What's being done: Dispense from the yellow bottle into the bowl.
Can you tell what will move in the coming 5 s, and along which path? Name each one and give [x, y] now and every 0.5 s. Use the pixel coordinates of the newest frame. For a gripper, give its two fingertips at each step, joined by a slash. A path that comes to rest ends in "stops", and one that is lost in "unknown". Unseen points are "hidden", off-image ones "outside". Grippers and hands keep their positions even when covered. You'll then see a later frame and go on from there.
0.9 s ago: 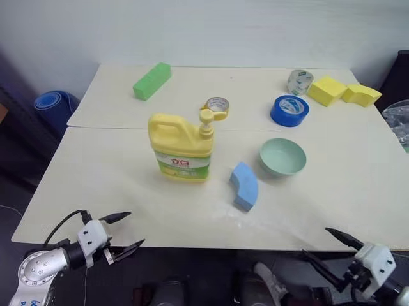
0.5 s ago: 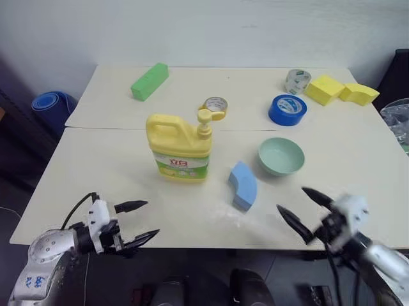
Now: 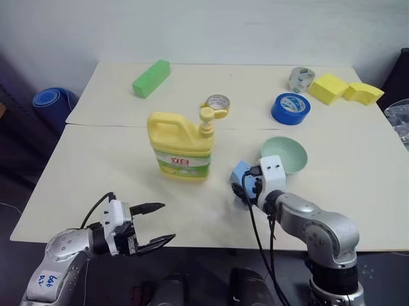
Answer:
blue curved foam block: [244, 186] [288, 171] [389, 156] [384, 178] [382, 187] [382, 187] [382, 187] hidden hidden hidden hidden
mint green bowl: [284, 156] [284, 156] [284, 156] [284, 156] [284, 156] [284, 156] [255, 124] [245, 116] [242, 115] [248, 120] [270, 145]
left gripper: [165, 205]/[176, 235] [178, 190]/[189, 221] [195, 177]/[206, 208] [191, 174]/[202, 204] [190, 170]/[201, 200] [179, 139]/[189, 166] [217, 90]/[219, 93] [219, 96]/[221, 98] [218, 99]/[220, 102] [215, 105]/[217, 108] [189, 150]/[193, 160]
right gripper: [233, 186]/[251, 177] [274, 181]/[292, 172] [363, 171]/[381, 159] [304, 169]/[322, 153] [259, 175]/[274, 161] [264, 166]/[269, 161] [239, 148]/[244, 140] [229, 140]/[234, 133] [226, 138]/[231, 131] [231, 140]/[238, 132] [247, 163]/[257, 149]

